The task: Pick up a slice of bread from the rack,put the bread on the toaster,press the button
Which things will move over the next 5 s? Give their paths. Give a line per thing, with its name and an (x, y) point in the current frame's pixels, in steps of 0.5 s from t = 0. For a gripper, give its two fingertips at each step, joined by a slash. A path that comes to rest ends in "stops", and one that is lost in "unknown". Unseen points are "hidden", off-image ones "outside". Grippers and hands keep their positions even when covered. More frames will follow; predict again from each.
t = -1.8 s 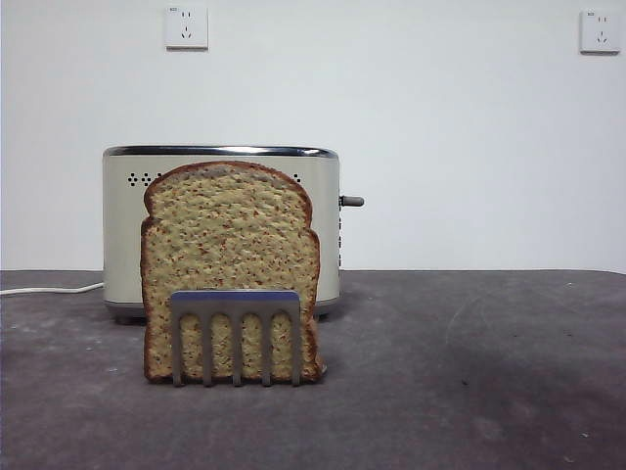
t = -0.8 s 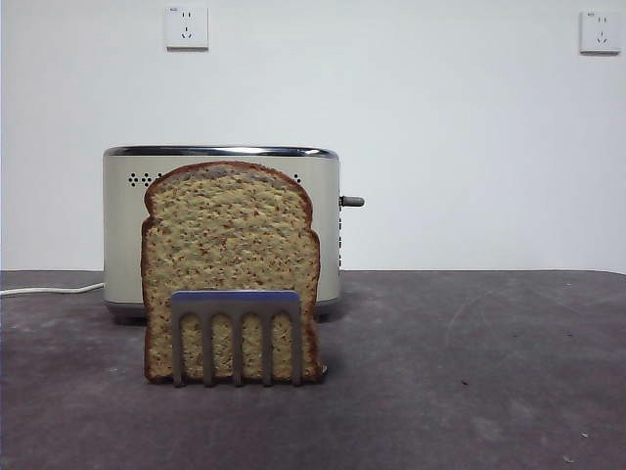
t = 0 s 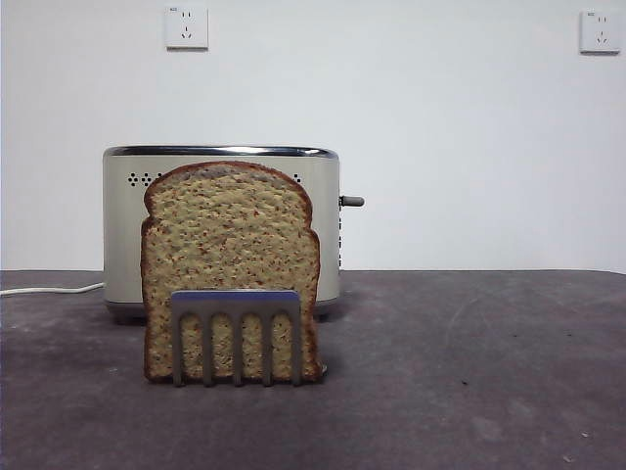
slice of brown bread: (231, 272) (231, 272) (231, 272) (229, 271) (234, 145) (221, 34) (213, 53) (220, 101) (225, 141) (229, 163) (232, 163)
left gripper: outside outside (230, 164)/(245, 158) (233, 206)/(240, 197) outside outside outside (222, 65)/(224, 63) (230, 97)/(232, 94) (202, 47)/(221, 44) outside
right gripper: outside outside outside outside outside outside outside outside (573, 17)/(567, 10) (504, 40)/(499, 33) (409, 95)/(406, 91)

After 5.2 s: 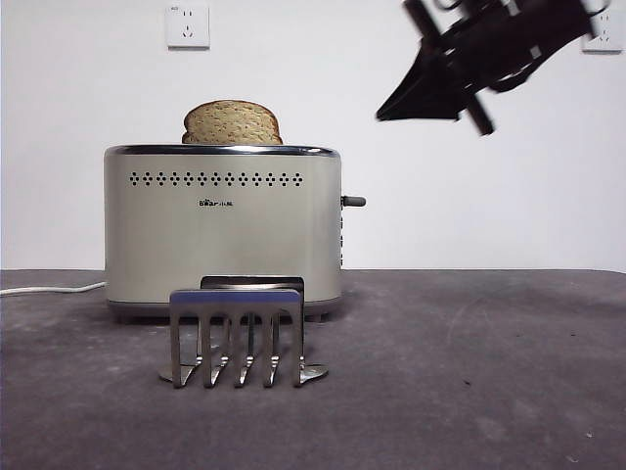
slice of brown bread: (232, 163) (232, 164) (230, 179) (229, 195) (228, 163) stops
gray toaster lever: (352, 201) (352, 202) (353, 219) (353, 234) (353, 206) stops
right gripper: (379, 119)/(377, 116) (350, 168)/(348, 165) (351, 212)/(349, 208) (355, 227)/(352, 223) (361, 191)/(358, 187) outside outside outside outside outside outside

